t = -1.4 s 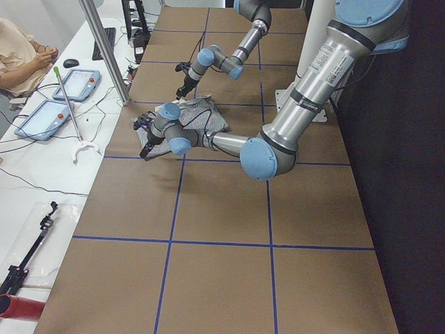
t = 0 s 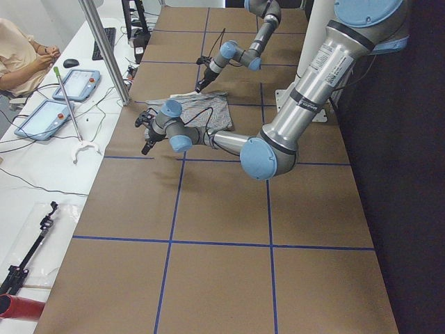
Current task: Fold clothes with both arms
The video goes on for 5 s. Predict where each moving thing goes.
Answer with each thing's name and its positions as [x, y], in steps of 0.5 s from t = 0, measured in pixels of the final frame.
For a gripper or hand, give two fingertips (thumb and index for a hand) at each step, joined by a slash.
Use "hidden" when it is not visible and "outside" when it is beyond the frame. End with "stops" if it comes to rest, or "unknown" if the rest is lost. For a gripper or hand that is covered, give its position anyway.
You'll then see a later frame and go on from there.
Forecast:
striped shirt: [191, 114] [195, 111] [200, 108] [204, 105] stops
robot's right gripper: [197, 93]/[198, 93] [210, 88]/[211, 88] [213, 84]/[214, 84] [217, 85]/[218, 84] [220, 85]/[223, 78] [225, 88]/[226, 78] [227, 91]/[226, 82] [227, 93]/[225, 85] [228, 94]/[227, 87] stops

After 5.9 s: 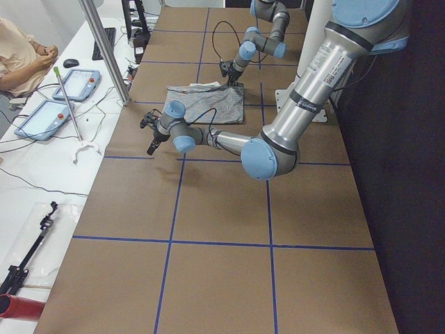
robot's right gripper: [230, 83]/[229, 82] [231, 82]/[230, 79] [226, 81]/[225, 77] [216, 88]/[215, 84] [212, 89]/[211, 86] [214, 90]/[212, 86] [213, 88]/[213, 87] [213, 87]/[213, 87] [216, 82]/[216, 82] [217, 83]/[216, 79] [210, 84]/[208, 74]

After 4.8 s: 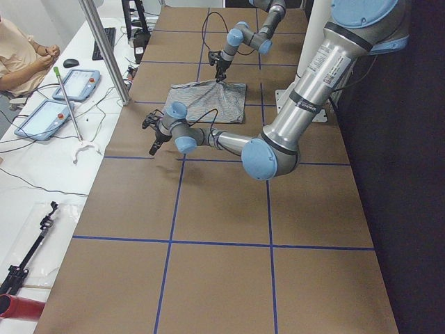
robot's left gripper: [152, 154]/[161, 142] [152, 151]/[161, 139] [153, 147]/[162, 135] [155, 145]/[163, 133] [155, 145]/[163, 133] [157, 142]/[165, 129] [183, 132]/[187, 117] [220, 123]/[220, 107] [233, 124]/[231, 110] [236, 124]/[234, 113] [239, 123]/[237, 113]
robot's right gripper: [215, 83]/[213, 76] [205, 87]/[204, 76] [205, 89]/[203, 77] [200, 84]/[198, 73] [194, 73]/[191, 61] [193, 70]/[190, 60] [208, 71]/[208, 63] [227, 73]/[230, 68] [233, 72]/[236, 69] stops

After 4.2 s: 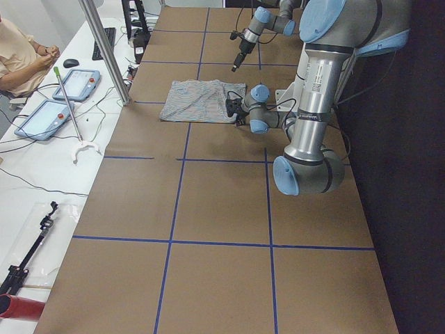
robot's left gripper: [234, 123]/[232, 113] [237, 124]/[235, 113] [240, 122]/[238, 112] [240, 120]/[239, 112] [240, 115]/[240, 115] stops
robot's right gripper: [233, 72]/[237, 69] [233, 72]/[237, 69] [233, 72]/[237, 69] [233, 72]/[237, 69] [234, 74]/[238, 71] [236, 82]/[241, 79] [237, 88]/[242, 83] [235, 91]/[241, 86] [234, 94]/[240, 88] [235, 94]/[239, 89] [236, 93]/[237, 92]

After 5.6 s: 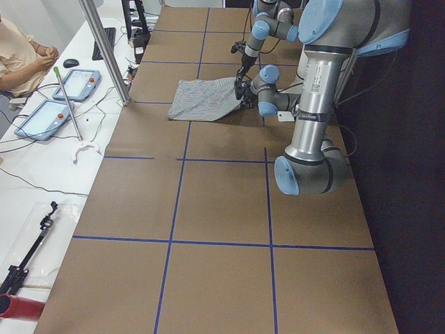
striped shirt: [207, 99] [213, 100] [218, 101] [219, 102] [217, 103] stops
robot's left gripper: [243, 102]/[243, 101] [254, 82]/[254, 81] [238, 88]/[238, 88] [220, 96]/[220, 96] [209, 107]/[208, 106] [205, 113]/[205, 113] [199, 114]/[200, 106] [193, 117]/[197, 103] stops
robot's right gripper: [240, 81]/[240, 80] [247, 67]/[248, 66] [239, 73]/[239, 72] [224, 83]/[224, 82] [212, 88]/[213, 88] [207, 91]/[208, 90] [204, 91]/[208, 84] [214, 95]/[216, 86] [217, 99]/[218, 88] [197, 89]/[198, 77] [179, 76]/[180, 64]

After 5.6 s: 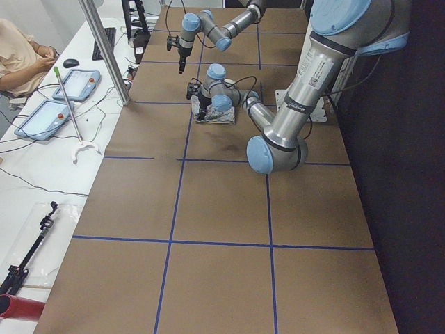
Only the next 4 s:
hand on the left: [51, 57]/[56, 57] [51, 56]/[56, 56] [15, 31]/[14, 27] [6, 25]/[3, 20] [7, 26]/[3, 21] [12, 28]/[7, 23] [29, 40]/[28, 37] [50, 56]/[55, 56] [51, 56]/[56, 56]
robot's left gripper: [199, 120]/[201, 107] [204, 120]/[206, 107] [207, 122]/[209, 110] [207, 125]/[209, 113] [190, 128]/[193, 117] [168, 129]/[173, 118] stops
robot's right gripper: [181, 75]/[181, 64] [181, 75]/[182, 64] [182, 75]/[183, 65] [182, 75]/[183, 65] [183, 76]/[183, 65] [186, 80]/[187, 70] [196, 92]/[198, 84] [200, 94]/[201, 90] [200, 93]/[201, 90]

